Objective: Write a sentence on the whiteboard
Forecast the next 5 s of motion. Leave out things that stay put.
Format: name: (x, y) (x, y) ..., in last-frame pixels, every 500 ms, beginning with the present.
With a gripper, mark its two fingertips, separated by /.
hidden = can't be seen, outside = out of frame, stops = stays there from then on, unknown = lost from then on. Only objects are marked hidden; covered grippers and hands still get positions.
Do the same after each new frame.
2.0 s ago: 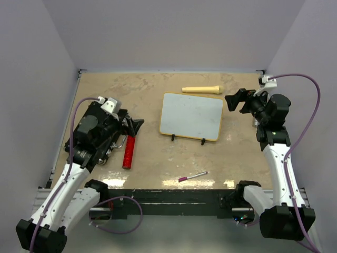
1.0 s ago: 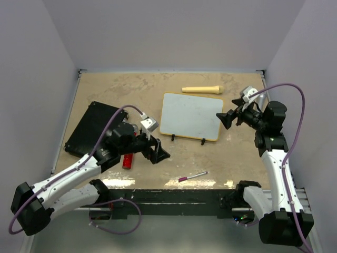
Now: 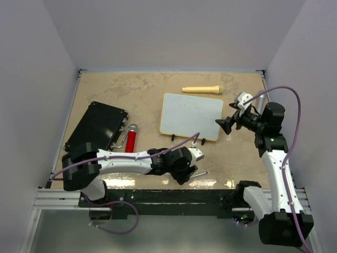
white marker pen: (195, 176) (195, 176) (195, 176) hidden hidden hidden hidden hidden hidden (192, 150) (193, 153)
robot's left gripper: (181, 171)/(188, 180) (181, 178)/(184, 182) (183, 178)/(185, 181) (181, 173)/(182, 175) (175, 165)/(176, 166) (176, 161)/(177, 163) (178, 156)/(179, 158) (179, 154)/(180, 156) (175, 144)/(182, 156) (171, 135)/(179, 149) (179, 151)/(182, 160)
robot's right gripper: (217, 119)/(230, 104) (217, 120)/(230, 104) (216, 120)/(230, 104) (216, 121)/(229, 105) (212, 135)/(219, 118) (201, 151)/(201, 133) (199, 158)/(196, 142) (198, 156)/(196, 146) (197, 148)/(197, 146) (200, 149)/(199, 147) (200, 153)/(199, 150)

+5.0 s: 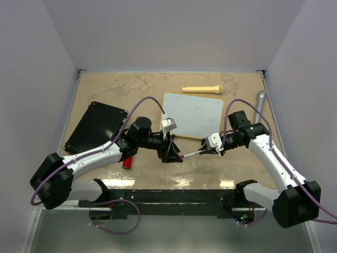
white marker pen: (193, 153) (194, 154) (196, 152) (197, 149) (192, 145) (191, 137) (192, 138) (192, 138) (194, 134) (200, 130) (203, 128)
magenta marker cap: (181, 157) (181, 158) (182, 157) (183, 154) (179, 152) (179, 145) (180, 146) (181, 146) (174, 147) (168, 153) (163, 156)
robot's left gripper: (179, 152)/(182, 160) (182, 160)/(182, 161) (182, 157)/(183, 157) (185, 155)/(185, 156) (182, 152)/(182, 153) (182, 146)/(183, 147) (184, 147)/(184, 149) (185, 148)/(185, 149) (175, 148)/(176, 149) (167, 151)/(168, 152) (164, 158)/(165, 159)
robot's right gripper: (200, 153)/(199, 151) (199, 153)/(199, 151) (200, 160)/(196, 144) (199, 157)/(195, 144) (195, 149)/(191, 136) (194, 146)/(190, 137) (192, 147)/(189, 140) (190, 142)/(189, 141) (197, 130)/(197, 129) (205, 128)/(205, 126) (205, 125)/(205, 124)

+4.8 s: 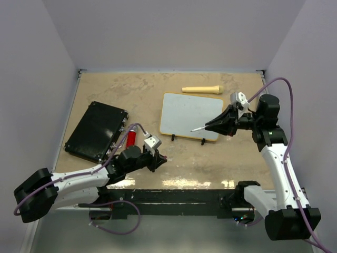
white marker pen: (203, 128) (203, 128) (204, 127) (208, 127) (213, 125) (216, 123) (216, 124) (216, 124) (216, 125) (217, 123) (222, 118)
magenta marker cap: (164, 158) (160, 155) (160, 157) (163, 164) (170, 164) (176, 164) stops
yellow-framed whiteboard: (191, 117) (191, 117) (191, 117) (191, 117) (191, 117) (191, 117) (191, 117) (191, 117) (192, 114) (190, 98) (198, 109)
robot's left gripper: (165, 158)/(166, 159) (161, 156)/(162, 156) (159, 156)/(160, 157) (155, 150)/(164, 154) (143, 121)/(158, 126) (153, 107)/(159, 108) (160, 106)/(163, 106) (168, 107)/(169, 107) (169, 104)/(169, 104) (168, 91)/(168, 91) (178, 101)/(178, 102)
robot's right gripper: (205, 126)/(206, 124) (205, 125)/(205, 124) (205, 126)/(205, 124) (210, 125)/(210, 124) (215, 123)/(216, 121) (217, 122)/(218, 121) (217, 123)/(218, 121) (217, 123)/(217, 122) (217, 124)/(217, 122) (218, 123)/(218, 121) (221, 119)/(222, 117)

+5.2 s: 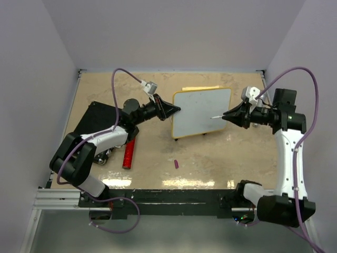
white marker pen: (223, 116) (221, 117) (218, 121) (215, 126) (215, 127) (214, 128) (208, 130) (202, 129) (197, 126) stops
yellow-framed whiteboard: (201, 113) (197, 122) (195, 127) (195, 129) (196, 130) (196, 131) (197, 132) (198, 133) stops
wire easel stand with black tips: (187, 124) hidden hidden (186, 110) stops
robot's left gripper: (179, 107)/(179, 108) (177, 120)/(178, 120) (174, 125)/(174, 126) (175, 128)/(175, 128) (175, 131)/(175, 131) (175, 132)/(175, 132) (176, 133)/(176, 133) stops
robot's right gripper: (223, 116)/(224, 114) (221, 115)/(222, 113) (218, 120)/(219, 119) (216, 127)/(216, 125) (215, 127)/(216, 125) (215, 128)/(216, 126) (206, 130)/(206, 128) (202, 131)/(202, 129) (195, 128)/(196, 126) (192, 124)/(192, 122) (192, 126)/(193, 124)

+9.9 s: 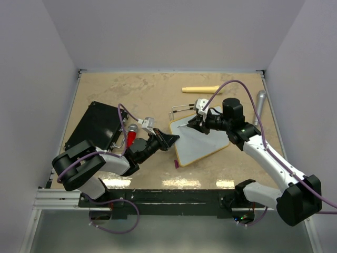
white marker pen: (191, 124) (191, 124) (191, 125) (191, 132) (193, 129) (193, 127) (193, 125) (194, 126) (196, 127) (196, 125) (196, 123)
robot's right gripper: (188, 123)/(189, 122) (188, 124)/(189, 122) (188, 125)/(189, 123) (188, 133)/(188, 131) (190, 128)/(191, 126) (190, 127)/(191, 126) (190, 124)/(190, 122) (191, 124)/(192, 123) (190, 128)/(191, 127) (192, 125)/(193, 123) (194, 123)/(195, 121)

